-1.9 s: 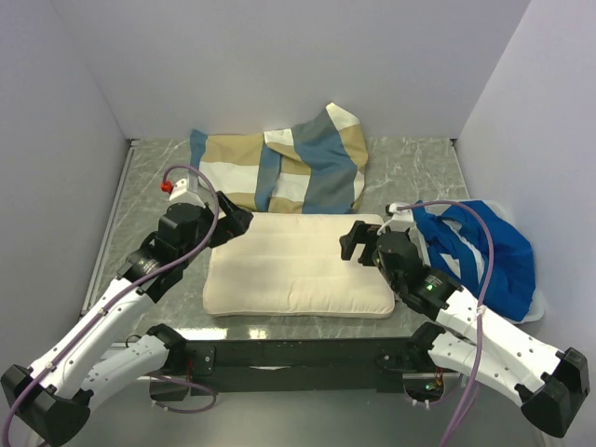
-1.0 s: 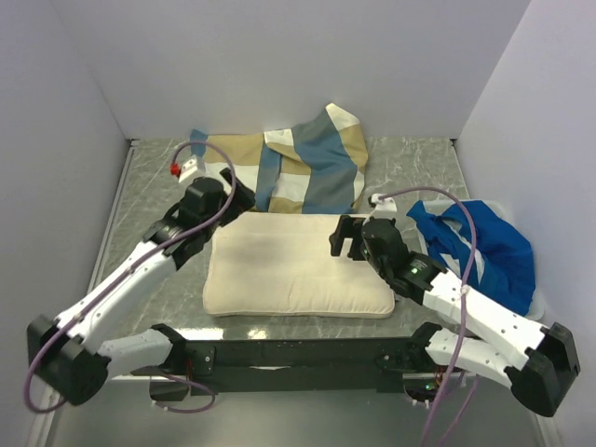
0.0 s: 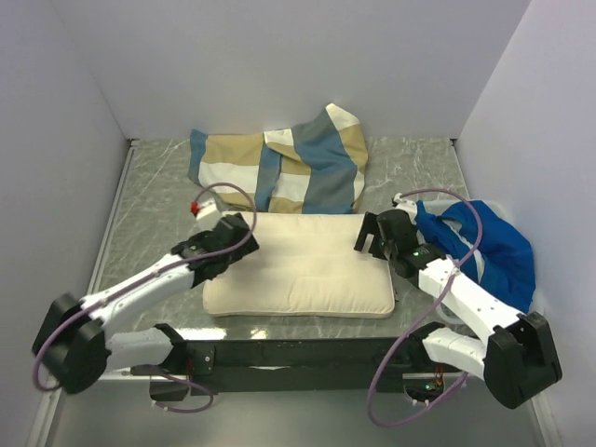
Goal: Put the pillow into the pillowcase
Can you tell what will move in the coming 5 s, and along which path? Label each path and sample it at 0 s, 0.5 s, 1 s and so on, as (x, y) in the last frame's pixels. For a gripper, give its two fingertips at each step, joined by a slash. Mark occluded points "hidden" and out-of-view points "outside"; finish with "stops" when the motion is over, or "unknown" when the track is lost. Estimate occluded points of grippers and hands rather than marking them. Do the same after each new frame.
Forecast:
cream pillow: (298, 264) (276, 258) (217, 241) (177, 269) (163, 278) (164, 273) (157, 249) (158, 248) (168, 236) stops
blue, tan and white pillowcase: (285, 172) (285, 172) (285, 172) (285, 172) (285, 172) (286, 174) (294, 185) (301, 196) stops
robot's left gripper: (221, 254)/(249, 240) (236, 245)/(236, 245) (149, 214)/(149, 214) (139, 213)/(162, 188) (208, 242)/(237, 227) (221, 242)/(221, 242) (181, 197)/(181, 197) (183, 195)/(183, 195) (196, 177)/(196, 177) (198, 171)/(198, 171) (202, 173)/(202, 173)
robot's right gripper: (360, 240)/(388, 248) (358, 246)/(358, 246) (281, 230)/(281, 230) (210, 245)/(233, 239) (258, 176)/(284, 177) (259, 200)/(278, 198) (294, 224)/(294, 224) (294, 236)/(314, 231) (293, 255)/(304, 249) (293, 258)/(298, 256) (305, 239)/(305, 239)

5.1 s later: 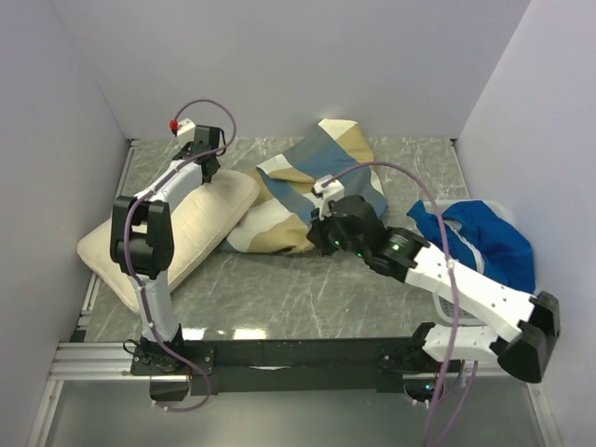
cream pillow: (170, 234) (169, 232) (170, 230) (170, 229) (170, 229) (171, 224) (171, 222) (172, 221) (170, 220) (170, 229) (176, 239)
blue, tan and white pillowcase: (301, 197) (300, 202) (300, 202) (300, 202) (299, 202) (292, 206) (286, 216) (290, 225) (289, 230) stops
robot's left gripper: (201, 170)/(201, 170) (200, 167)/(200, 167) (201, 165)/(201, 165) (202, 164)/(202, 164) (200, 164)/(200, 164) (201, 160)/(201, 160) (203, 160)/(203, 160) (202, 158)/(202, 158) (199, 169)/(199, 169) (198, 176)/(198, 176) (220, 204)/(220, 204)
robot's right gripper: (308, 236)/(308, 236) (294, 269)/(299, 265) (291, 272)/(305, 260) (298, 279)/(306, 272) (303, 277)/(306, 273) (295, 238)/(295, 238) (310, 258)/(315, 255) (294, 267)/(315, 253) (291, 294)/(302, 287) (281, 237)/(304, 231) (283, 226)/(304, 216)

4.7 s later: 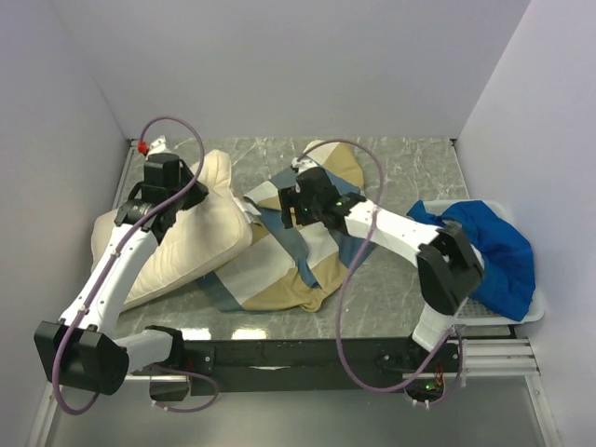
cream pillow: (170, 232) (179, 243) (186, 252) (187, 257) (198, 239) (211, 214) (204, 216) (199, 218) (192, 217) (184, 218) (184, 218)
blue, tan and white pillowcase: (289, 234) (291, 234) (293, 235) (293, 235) (302, 230) (313, 223) (307, 229) (304, 232) (301, 232) (295, 233) (295, 233)
robot's left gripper: (205, 188)/(205, 188) (231, 212)/(231, 212) (242, 226)/(242, 226) (248, 239)/(248, 239) (255, 232)/(255, 232) (267, 199)/(267, 199) (248, 219)/(271, 215) (244, 233)/(271, 236) (247, 234)/(247, 234) (239, 237)/(239, 237) (239, 237)/(239, 237)
robot's right gripper: (283, 220)/(306, 214) (286, 217)/(302, 208) (321, 200)/(326, 199) (299, 210)/(318, 203) (316, 211)/(316, 211) (324, 216)/(324, 216) (323, 217)/(323, 217) (324, 206)/(324, 206) (311, 204)/(330, 203) (291, 229)/(308, 226) (303, 230)/(305, 230)

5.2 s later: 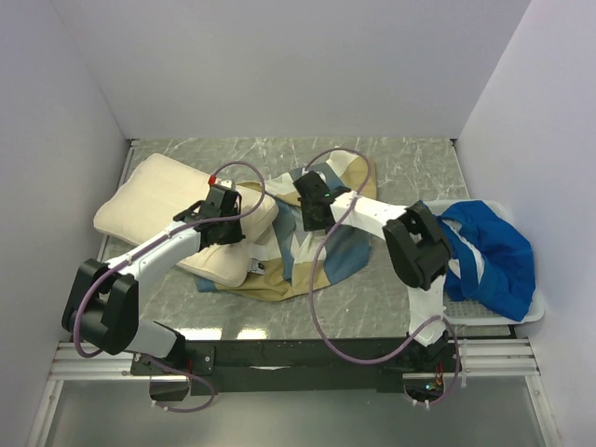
cream pillow: (184, 218) (186, 214) (199, 224) (210, 226) (225, 218) (236, 213) (236, 212) (236, 213) (236, 213) (236, 213) (232, 220)
robot's left gripper: (239, 237)/(239, 237) (235, 216)/(235, 216) (246, 240)/(246, 240) (258, 244)/(258, 244) (282, 225)/(282, 225) (293, 223)/(293, 223) (296, 216)/(297, 216) (262, 217)/(281, 203) (210, 229)/(233, 211) (215, 237)/(222, 232) (218, 225)/(218, 225)
robot's right gripper: (311, 228)/(311, 228) (310, 207)/(310, 207) (309, 209)/(309, 209) (305, 213)/(305, 213) (303, 221)/(303, 221) (296, 233)/(296, 233) (292, 229)/(292, 229) (289, 216)/(294, 216) (297, 223)/(318, 220) (293, 256)/(312, 250) (304, 244)/(304, 244)

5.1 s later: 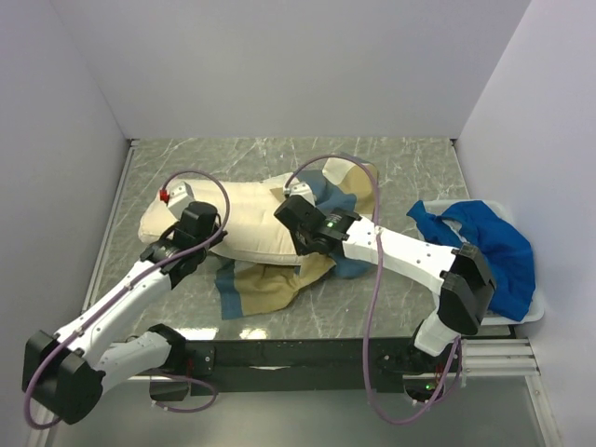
cream pillow: (231, 222) (235, 229) (240, 231) (241, 233) (242, 234) (241, 234) (238, 235) (241, 240) stops
blue, tan and white pillowcase: (303, 236) (304, 243) (307, 249) (309, 251) (309, 251) (308, 251) (308, 250) (311, 255) stops
robot's left gripper: (218, 226)/(218, 226) (225, 243)/(225, 243) (229, 241)/(229, 241) (232, 253)/(232, 253) (230, 254)/(230, 254) (233, 250)/(233, 250) (238, 263)/(238, 263) (231, 258)/(231, 258) (221, 254)/(237, 238) (159, 220)/(179, 193) (161, 245)/(181, 221)
robot's right gripper: (303, 243)/(303, 243) (293, 251)/(293, 251) (286, 265)/(287, 265) (312, 294)/(333, 289) (307, 304)/(328, 300) (274, 314)/(274, 314) (279, 289)/(279, 289) (263, 280)/(263, 280) (264, 292)/(283, 282) (269, 189)/(293, 184) (278, 210)/(298, 202)

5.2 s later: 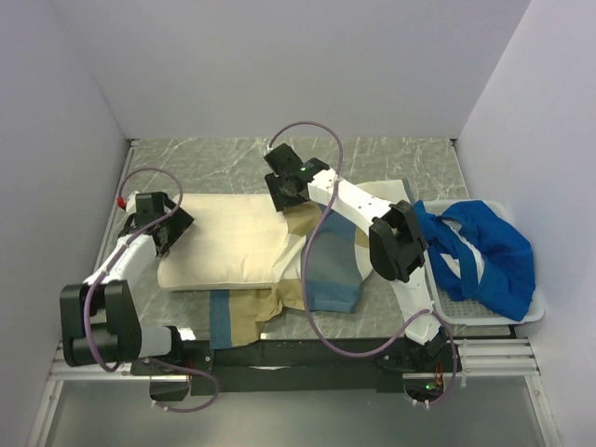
cream pillow: (242, 242) (246, 235) (245, 237) (249, 247) (247, 242) (243, 234) (243, 234) (243, 234) (241, 228) (247, 218) (255, 210)
blue, tan and white pillowcase: (311, 257) (310, 258) (298, 255) (304, 254) (294, 239) (281, 222) (282, 221) (282, 221) (281, 210) (297, 196) (315, 186)
robot's left gripper: (170, 243)/(189, 222) (187, 216)/(187, 216) (193, 215)/(193, 215) (175, 239)/(186, 218) (174, 257)/(189, 235) (192, 252)/(196, 247) (219, 238)/(246, 228) (241, 249)/(270, 247) (264, 236)/(264, 236) (243, 200)/(243, 200) (271, 183)/(271, 183)
robot's right gripper: (281, 208)/(296, 203) (283, 185)/(283, 185) (233, 197)/(233, 197) (255, 213)/(283, 202) (316, 259)/(335, 256) (296, 202)/(306, 200) (300, 221)/(325, 216) (293, 253)/(315, 247) (296, 224)/(296, 224) (285, 246)/(285, 246) (264, 157)/(264, 157)

